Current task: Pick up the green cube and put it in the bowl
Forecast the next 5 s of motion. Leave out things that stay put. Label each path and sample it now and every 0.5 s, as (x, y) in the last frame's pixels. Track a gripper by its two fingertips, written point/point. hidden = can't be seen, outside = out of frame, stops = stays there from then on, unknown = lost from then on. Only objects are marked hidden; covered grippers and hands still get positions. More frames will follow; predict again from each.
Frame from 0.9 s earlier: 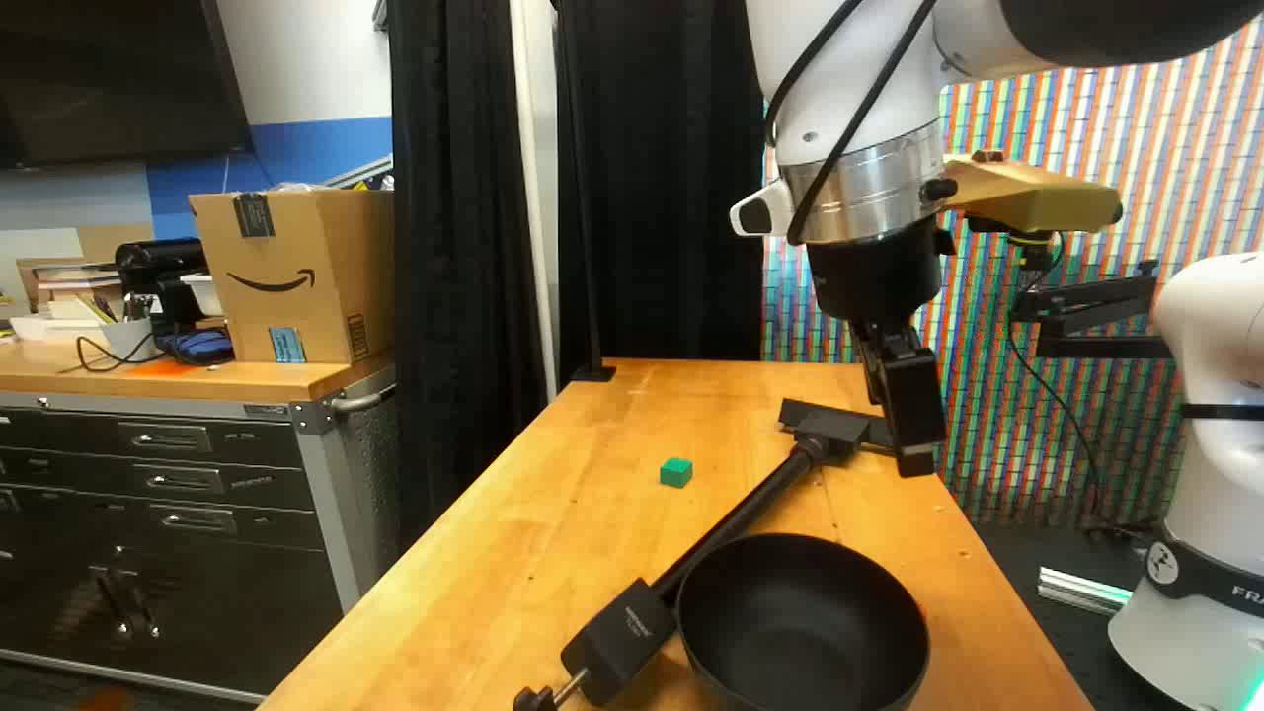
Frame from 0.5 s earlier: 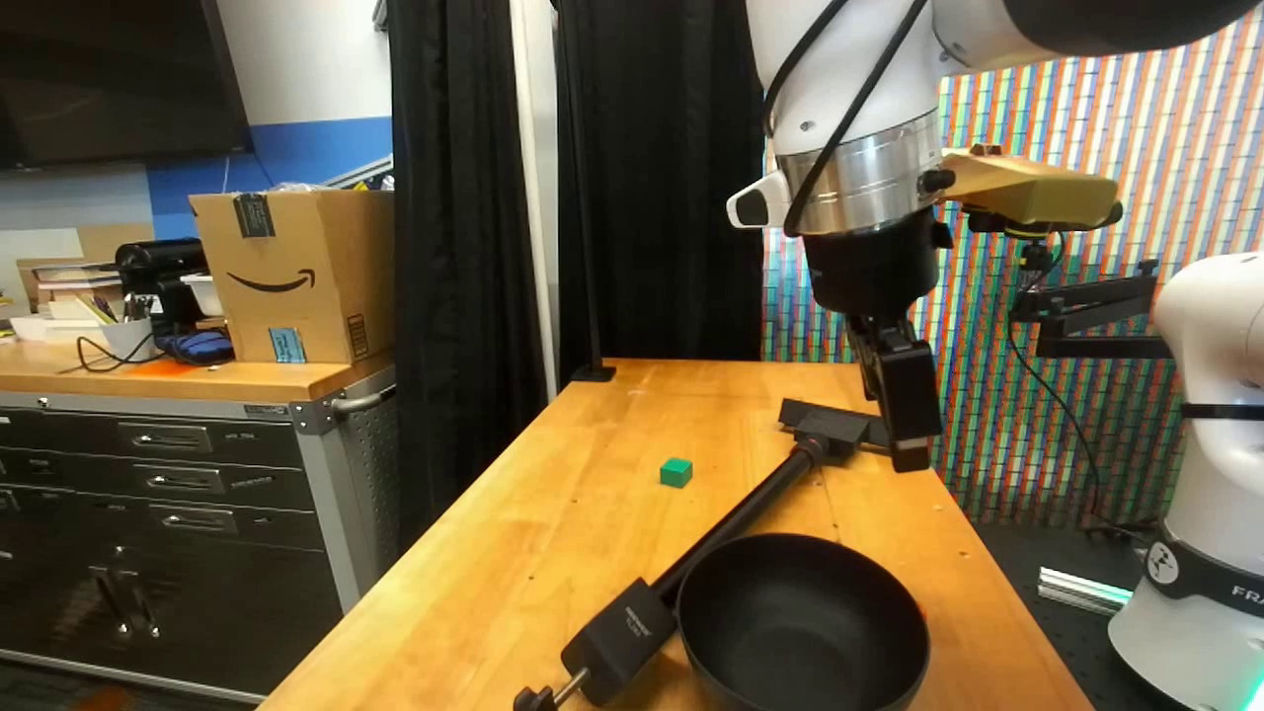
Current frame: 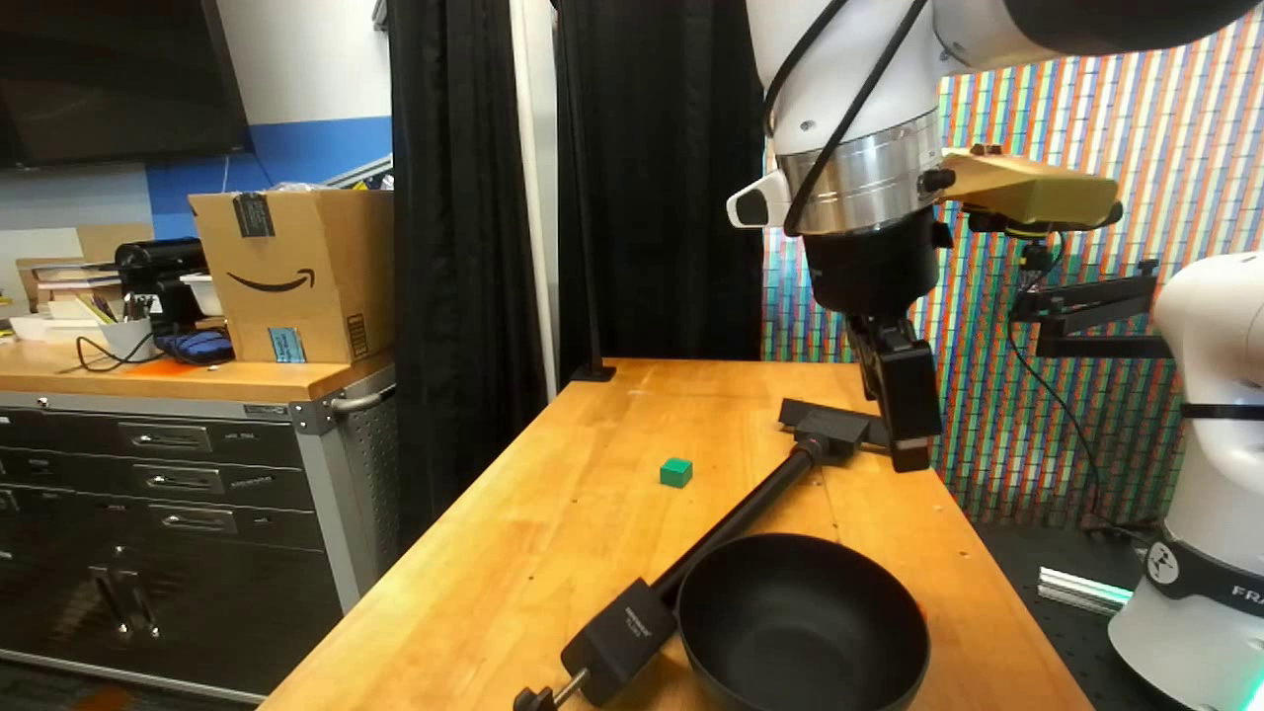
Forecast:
gripper: (878, 399)/(909, 465) (878, 399)/(909, 465) (878, 399)/(909, 465) (876, 400)/(905, 464) (829, 368)/(849, 421) (765, 346)/(775, 389) (722, 348)/(726, 387) (704, 359)/(704, 394) (698, 385)/(696, 422) (688, 400)/(685, 437) (678, 421)/(674, 459)

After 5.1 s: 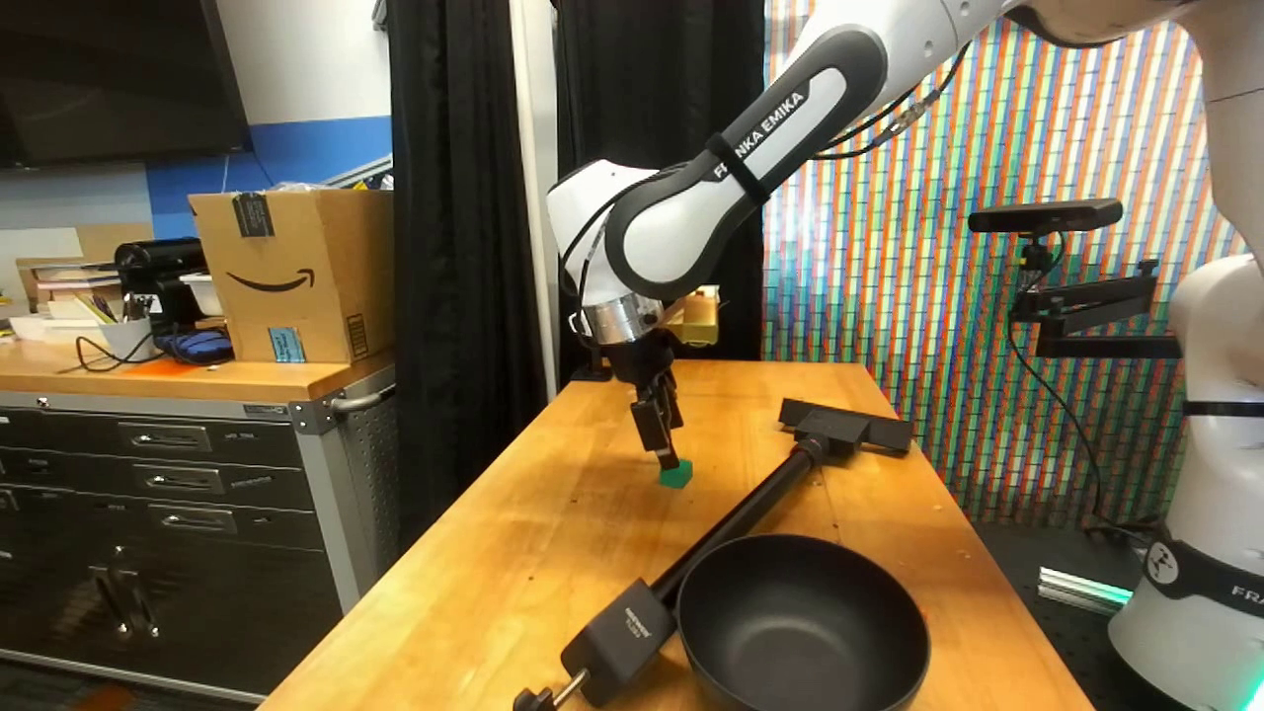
green cube: (675, 472) (675, 472) (674, 473) (673, 475) (670, 473) (664, 463) (678, 459) (704, 469) (736, 484) (775, 530) (807, 584)
gripper: (676, 428)/(672, 466) (674, 447)/(670, 485) (675, 456)/(672, 487) (673, 469)/(671, 484) (666, 471)/(665, 487) (659, 458)/(659, 475) (670, 453)/(672, 472) (691, 456)/(695, 479) (721, 468)/(728, 496) (743, 504)/(757, 540) (778, 562)/(798, 603)

